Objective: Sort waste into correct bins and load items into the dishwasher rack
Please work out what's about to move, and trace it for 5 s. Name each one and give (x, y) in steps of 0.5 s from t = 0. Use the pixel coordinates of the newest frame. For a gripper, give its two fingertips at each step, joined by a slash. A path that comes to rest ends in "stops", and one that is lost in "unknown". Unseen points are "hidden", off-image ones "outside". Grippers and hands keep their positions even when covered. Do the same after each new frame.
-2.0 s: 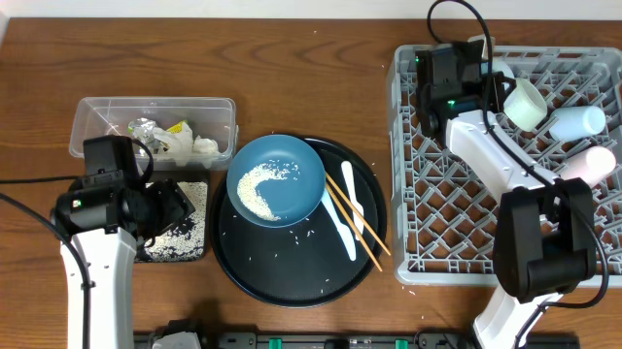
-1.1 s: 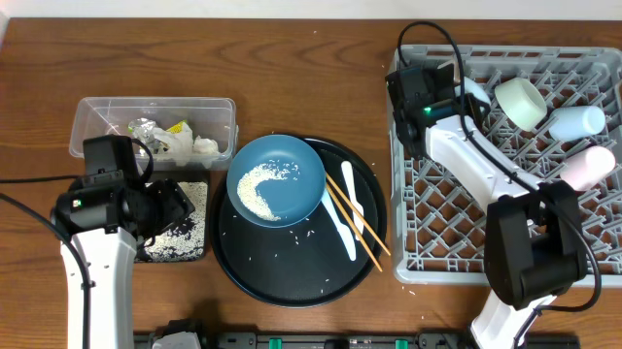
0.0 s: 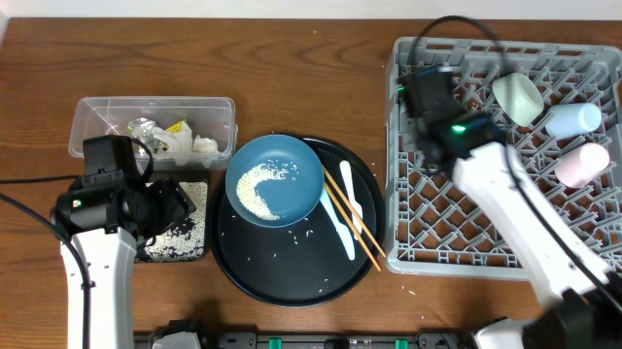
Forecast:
small light blue bowl: (425, 114) (426, 114) (427, 115) (431, 118) (435, 120) (437, 121) (439, 122) hidden (439, 124) stops
grey dishwasher rack: (508, 159) (508, 159) (508, 159) (513, 159) (517, 159) stops
robot's left gripper: (151, 227)/(186, 202) (151, 227)/(186, 202) (151, 227)/(186, 202) (151, 226)/(186, 202) (151, 226)/(186, 202) (151, 226)/(186, 202) (157, 213)/(196, 189) (242, 177)/(287, 173) (300, 171)/(340, 177) (315, 190)/(334, 193) (318, 188)/(320, 189)
robot's right gripper: (420, 125)/(446, 124) (410, 168)/(421, 167) (372, 199)/(372, 199) (391, 215)/(391, 215) (407, 215)/(407, 215) (410, 216)/(410, 216) (396, 211)/(416, 209) (387, 174)/(417, 171) (427, 168)/(458, 171) stops

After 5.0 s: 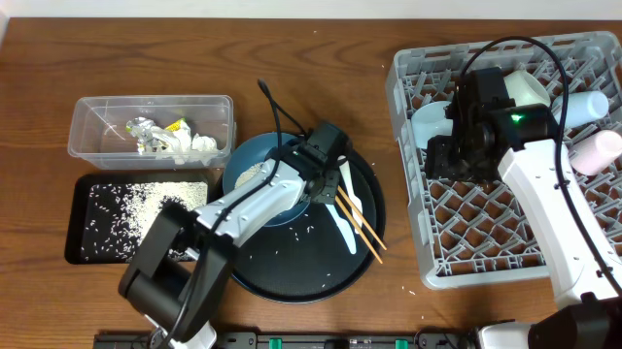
large dark blue bowl: (271, 179) (260, 183) (190, 192) (161, 197) (176, 176) (165, 168) (166, 171) (167, 174) (168, 176) (174, 172) (209, 176)
clear plastic bin: (152, 132) (151, 132) (151, 132) (151, 132) (153, 127) (153, 119) stops
robot's left gripper: (318, 188)/(320, 189) (307, 187)/(308, 187) (239, 177)/(240, 177) (194, 167)/(195, 167) (181, 152)/(181, 151) (152, 143)/(152, 142) (151, 142)/(151, 142) (153, 146)/(153, 146) (154, 151)/(153, 151) (159, 149)/(159, 149) (222, 162)/(223, 162)

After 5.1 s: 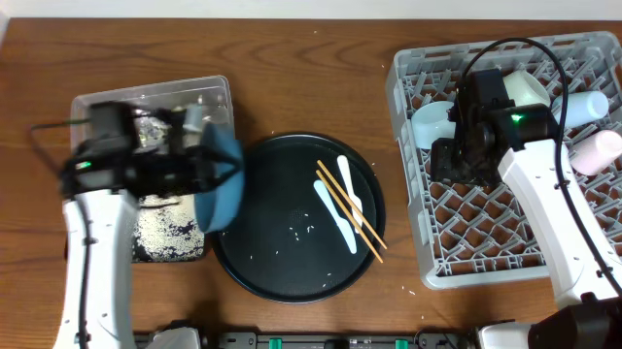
large dark blue bowl: (218, 177) (244, 189) (271, 201) (292, 211) (292, 214) (292, 214) (306, 165) (425, 103) (535, 76) (541, 98) (530, 108)
wooden chopstick: (350, 216) (350, 216) (350, 216) (350, 216) (350, 216) (346, 220) (335, 222) stops
robot's left gripper: (242, 165)/(243, 164) (310, 182)/(311, 182) (306, 188)/(330, 191) (215, 182)/(252, 175) (127, 214)/(162, 186) stops
robot's right gripper: (434, 171)/(464, 174) (434, 172)/(464, 174) (435, 172)/(465, 175) (398, 131)/(434, 124) (330, 184)/(359, 173) (329, 206)/(338, 203) (345, 164)/(345, 164) (503, 97)/(503, 97) outside (601, 115)/(601, 115) (574, 117)/(574, 117)

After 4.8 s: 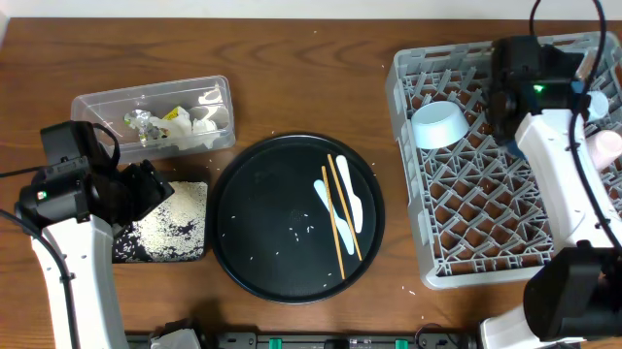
large dark blue bowl: (530, 108) hidden hidden (489, 100) hidden (502, 98) (503, 100) (459, 123) (452, 131) stops
robot's right gripper: (585, 116)/(585, 116) (569, 120)/(569, 120) (532, 126)/(536, 126) (496, 148)/(514, 148) (473, 148)/(517, 152) (510, 144)/(556, 155) (515, 142)/(553, 153) (518, 128)/(519, 128) (508, 132)/(510, 133) (417, 146)/(446, 142) (344, 186)/(369, 172)

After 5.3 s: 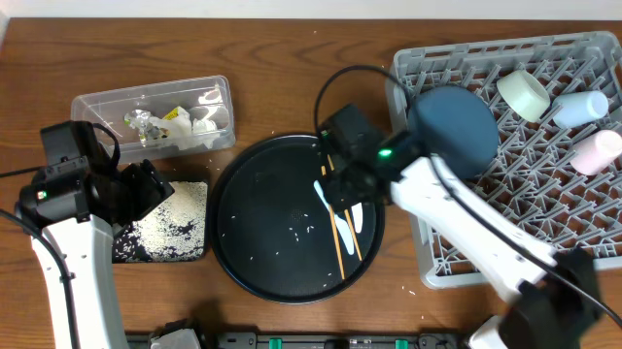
wooden chopstick: (332, 223) (332, 223) (334, 222) (348, 213) (394, 189) (493, 161) (517, 165) (502, 178) (493, 185) hidden hidden
light blue plastic knife: (335, 217) (335, 217) (337, 217) (351, 208) (398, 185) (498, 156) (521, 157) (510, 164) (504, 168) stops
robot's right gripper: (326, 199)/(349, 188) (322, 219)/(341, 212) (335, 214)/(335, 214) (333, 199)/(333, 199) (397, 175)/(397, 175) (512, 143)/(512, 143) (522, 147)/(523, 147) (504, 151)/(526, 147) (417, 136)/(438, 127) (340, 181)/(353, 174) (333, 203)/(346, 197)

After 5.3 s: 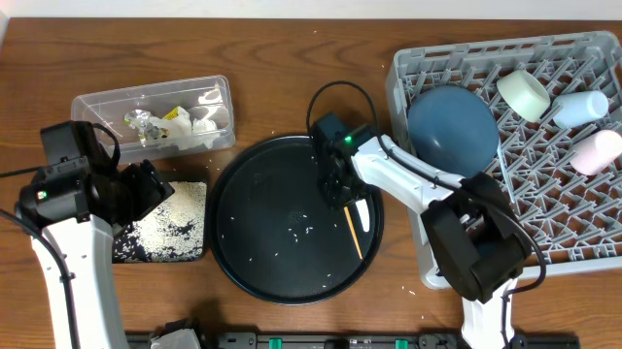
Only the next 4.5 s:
round black tray: (295, 219) (296, 224) (296, 230) stops
wooden chopstick: (345, 207) (364, 182) (384, 157) (484, 149) (534, 174) (517, 186) (502, 201) hidden (500, 204) hidden
robot's right gripper: (333, 204)/(345, 199) (340, 202)/(340, 202) (353, 163)/(353, 163) (483, 134)/(483, 134) (533, 163)/(533, 163) (512, 164)/(536, 163) (481, 144)/(502, 142) (367, 160)/(387, 147) (339, 197)/(356, 187) (336, 206)/(365, 191)

